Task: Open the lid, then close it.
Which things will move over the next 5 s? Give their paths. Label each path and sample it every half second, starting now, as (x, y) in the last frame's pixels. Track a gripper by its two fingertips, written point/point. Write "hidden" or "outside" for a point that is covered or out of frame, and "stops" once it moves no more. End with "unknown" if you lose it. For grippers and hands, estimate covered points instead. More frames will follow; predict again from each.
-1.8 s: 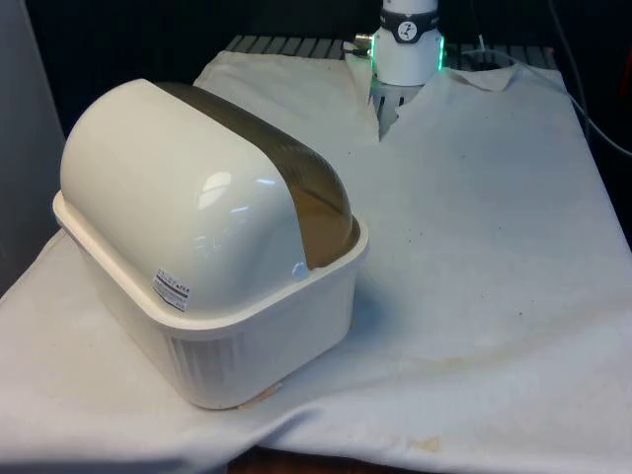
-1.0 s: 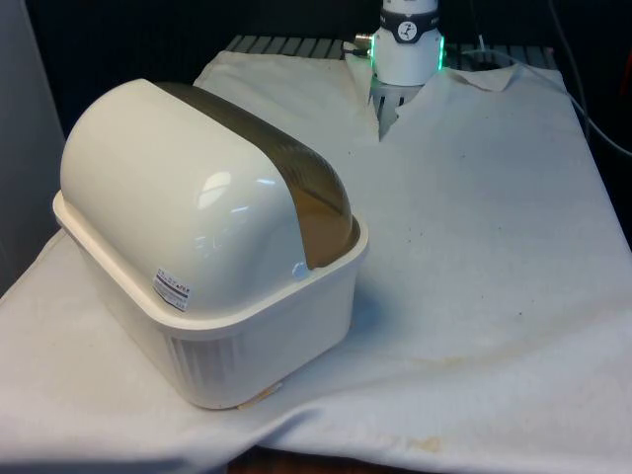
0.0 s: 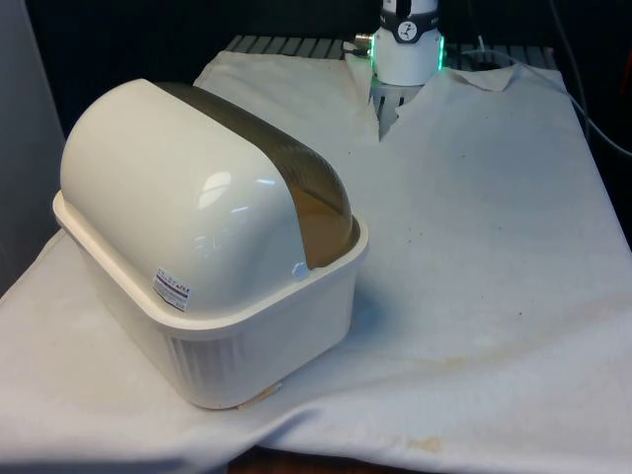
black robot gripper: (399, 16)/(407, 16) (397, 39)/(405, 39) (394, 67)/(402, 68) (391, 96)/(399, 97) (392, 117)/(401, 118) (394, 133)/(403, 134) (394, 148)/(403, 149) (385, 159)/(394, 160) (374, 164)/(383, 165) (361, 167)/(370, 168) (348, 172)/(356, 174)

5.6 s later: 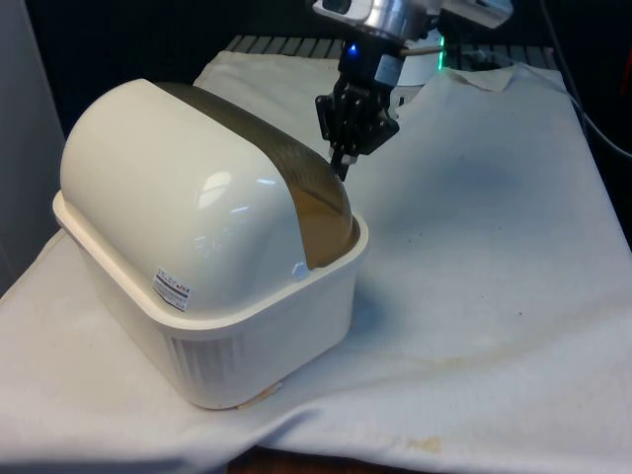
translucent brown lid: (269, 163) (269, 163) (264, 162) (259, 161) (258, 159) (257, 156) (250, 153) (242, 150) (234, 149) (230, 150) (225, 150)
black robot gripper: (332, 179)/(340, 181) (313, 171)/(321, 174) (296, 164)/(304, 167) (281, 155)/(289, 158) (269, 140)/(277, 143) (258, 124)/(266, 127) (244, 117)/(252, 120) (227, 108)/(234, 111) (206, 91)/(215, 94) (192, 65)/(200, 68) (178, 40)/(186, 43)

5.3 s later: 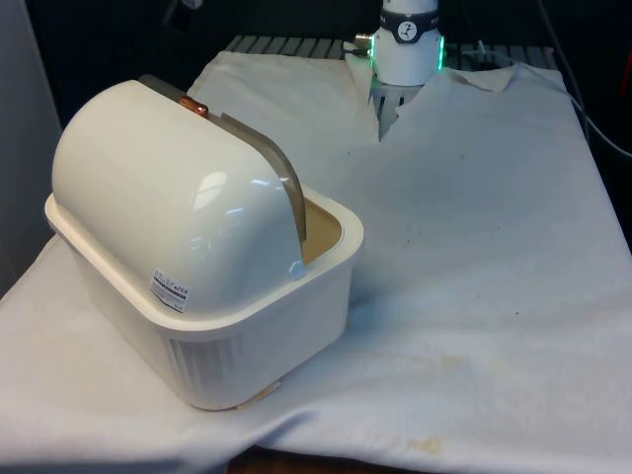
translucent brown lid: (222, 150) (222, 150) (222, 150) (222, 150) (222, 150) (224, 150) (228, 151) (234, 151) (250, 156) (263, 162) (267, 164)
black robot gripper: (169, 25)/(178, 28) (185, 43)/(194, 46) (191, 58)/(201, 61) (181, 71)/(192, 74) (172, 83)/(182, 86) (171, 94)/(182, 96) (183, 100)/(194, 103) (198, 107)/(209, 109) (229, 116)/(240, 118) (262, 125)/(272, 126) (297, 130)/(307, 130)

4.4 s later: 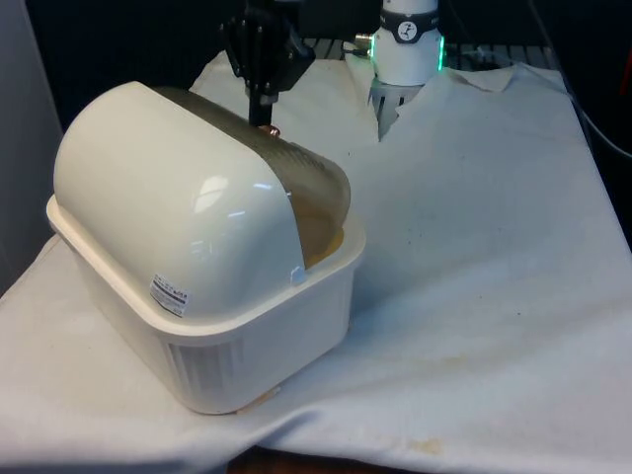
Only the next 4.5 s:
black robot gripper: (255, 124)/(265, 125) (290, 129)/(300, 129) (317, 123)/(327, 122) (336, 115)/(345, 114) (349, 101)/(357, 100) (375, 89)/(384, 88) (390, 93)/(399, 92) (396, 102)/(405, 101) stops

